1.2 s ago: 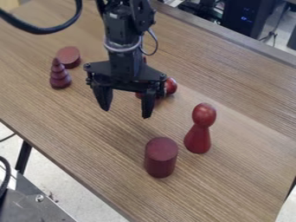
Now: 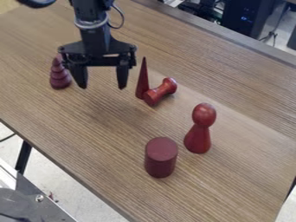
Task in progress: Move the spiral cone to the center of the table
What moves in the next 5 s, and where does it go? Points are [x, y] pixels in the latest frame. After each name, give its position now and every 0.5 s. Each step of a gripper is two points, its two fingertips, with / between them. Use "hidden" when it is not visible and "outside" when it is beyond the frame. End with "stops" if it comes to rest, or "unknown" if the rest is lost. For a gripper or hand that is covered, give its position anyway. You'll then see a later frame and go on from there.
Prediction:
dark red spiral cone: [60, 75] [60, 75] [60, 75] [60, 75] [60, 75] [60, 75] [63, 75] [68, 76] [85, 80] [101, 84] [122, 103]
black robot gripper: [84, 88]/[122, 88] [75, 73]/[113, 70] [68, 56]/[105, 49] [54, 51]/[93, 43] [42, 64]/[78, 55] [45, 75]/[78, 65] [51, 74]/[74, 67] [59, 74]/[74, 70] [76, 78]/[92, 75] [92, 81]/[109, 80] [114, 100]/[130, 99]

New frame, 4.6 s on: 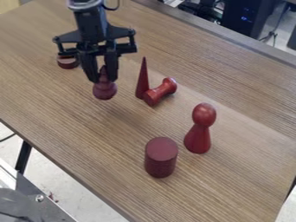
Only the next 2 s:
dark red spiral cone: [105, 84] [126, 108] [144, 115] [139, 120] [137, 121]
black robot gripper: [96, 82]/[112, 81] [118, 105]/[135, 103] [137, 113]/[153, 112] [119, 122]/[150, 122] [110, 107]/[150, 106]

